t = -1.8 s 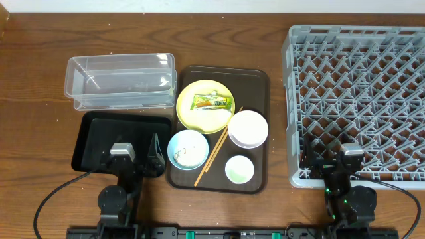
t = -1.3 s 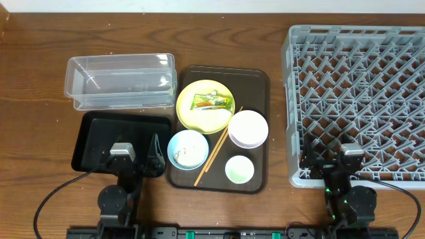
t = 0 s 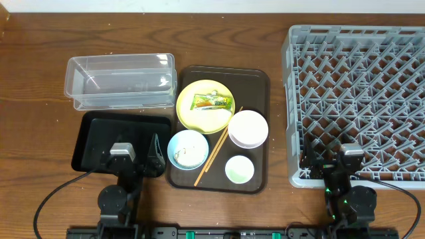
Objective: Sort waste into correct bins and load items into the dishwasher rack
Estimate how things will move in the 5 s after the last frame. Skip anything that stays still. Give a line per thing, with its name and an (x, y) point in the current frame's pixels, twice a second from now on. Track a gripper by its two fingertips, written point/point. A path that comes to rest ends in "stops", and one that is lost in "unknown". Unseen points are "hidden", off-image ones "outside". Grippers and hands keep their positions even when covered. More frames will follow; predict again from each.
green-yellow snack wrapper: (211, 102) (211, 102) (211, 102) (211, 102) (211, 102) (211, 102) (211, 102) (211, 103) (212, 105) (211, 99) (169, 72)
robot's left gripper: (122, 136)/(156, 136) (125, 142)/(157, 141) (122, 136)/(156, 134) (127, 140)/(161, 137) (141, 113)/(173, 111) (184, 90)/(212, 88) (198, 108)/(221, 93) (208, 115)/(226, 98) (217, 111)/(221, 106) (216, 111)/(217, 110) (175, 74)/(175, 73)
robot's right gripper: (305, 137)/(341, 135) (307, 137)/(342, 136) (310, 133)/(347, 133) (309, 129)/(345, 130) stops

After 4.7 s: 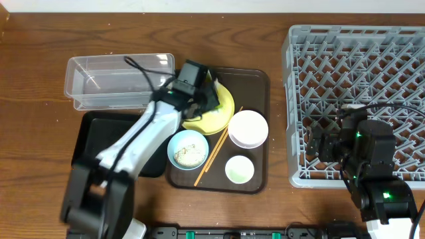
green-yellow snack wrapper: (211, 94) (141, 58) (143, 71) (151, 83) stops
light blue bowl: (188, 149) (188, 149) (188, 149) (188, 149) (188, 149) (188, 149) (186, 148) (184, 146) (176, 140) (161, 135) (146, 129)
rice scraps: (189, 155) (189, 155) (189, 155) (189, 155) (189, 155) (189, 155) (187, 154) (185, 152) (176, 147) (158, 142) (139, 137)
robot's left gripper: (210, 98)/(210, 98) (147, 70)/(148, 69) (137, 80)/(146, 69) (143, 89)/(156, 81) (185, 131)/(200, 131) (202, 144)/(216, 145) (207, 150)/(209, 150) (205, 151)/(205, 151) (191, 136)/(192, 136) (158, 121)/(158, 121) (147, 117)/(147, 117)

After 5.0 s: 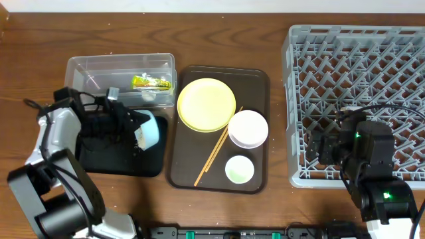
light blue bowl: (146, 129) (147, 128) (147, 126) (147, 123) (147, 129) (141, 118) (140, 115) (141, 116) (144, 118) (147, 120) (175, 134)
rice scraps: (139, 137) (138, 142) (137, 146) stops
robot's left gripper: (147, 117)/(147, 117) (139, 117)/(139, 117) (139, 112)/(139, 111) (138, 108)/(138, 108) (140, 116)/(140, 116) (136, 107)/(136, 107) (135, 106)/(135, 106) (137, 110)/(137, 109) (137, 110)/(137, 109) (142, 112)/(142, 112) (186, 134)/(186, 134)

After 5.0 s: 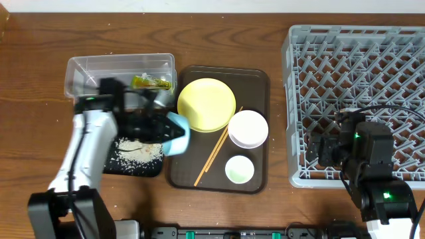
light blue bowl: (175, 134) (184, 141) (187, 145) stops
white cup: (239, 169) (239, 169) (239, 169) (239, 169) (240, 170) (240, 170) (235, 170) (233, 104) (250, 105) (260, 114) (263, 114)
robot's left gripper: (186, 134)/(186, 134) (204, 147)/(205, 147) (207, 151)/(208, 151) (202, 151)/(211, 154) (206, 144)/(221, 149) (228, 164)/(236, 169) (226, 166)/(226, 166) (215, 97)/(216, 97) (241, 112)/(242, 112) (251, 121)/(251, 121) (252, 119)/(252, 119)
robot's right gripper: (307, 134)/(343, 134) (307, 133)/(343, 134) (307, 134)/(343, 134) (307, 134)/(343, 134) (307, 134)/(343, 134) (307, 135)/(343, 135) (307, 133)/(343, 133) (293, 126)/(325, 122) (265, 134)/(284, 120) (259, 130)/(265, 108) (260, 129)/(264, 112)

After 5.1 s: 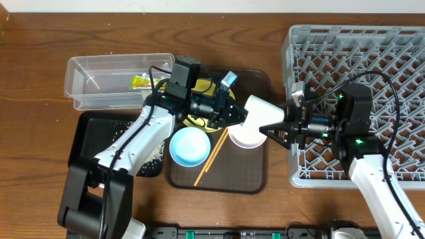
white cup: (263, 114) (263, 113) (264, 111) (265, 108) (277, 104) (322, 106) (372, 125) (377, 141) (373, 142) stops
robot's left gripper: (252, 119)/(253, 119) (252, 119)/(253, 119) (252, 119)/(253, 119) (250, 118)/(253, 116) (211, 123)/(219, 119) (172, 122)/(184, 121) (167, 121)/(180, 120) (167, 121)/(180, 120) (165, 123)/(180, 121) (153, 132)/(171, 130) (151, 132)/(171, 130)
robot's right gripper: (260, 129)/(264, 112) (260, 128)/(264, 110) (260, 126)/(264, 109) (260, 122)/(266, 109) (268, 114)/(279, 108) (317, 113)/(338, 115) (373, 131)/(395, 140) (369, 138)/(390, 148) (355, 134)/(388, 151) (342, 88)/(372, 97) (263, 99)/(287, 93)

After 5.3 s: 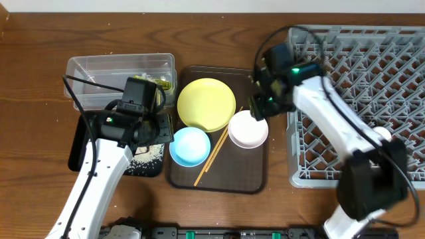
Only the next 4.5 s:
pale pink bowl: (248, 129) (247, 129) (260, 107) (288, 74) (329, 48) (339, 41) (335, 42) (324, 45) (317, 51) (312, 56)
robot's right gripper: (252, 114)/(269, 109) (261, 122)/(263, 122) (267, 119)/(267, 119) (315, 70)/(315, 70) (358, 40)/(358, 40) (353, 40)/(353, 40) (350, 40)/(350, 40) (339, 48)/(339, 48) (332, 65)/(332, 65) (321, 80)/(333, 81)

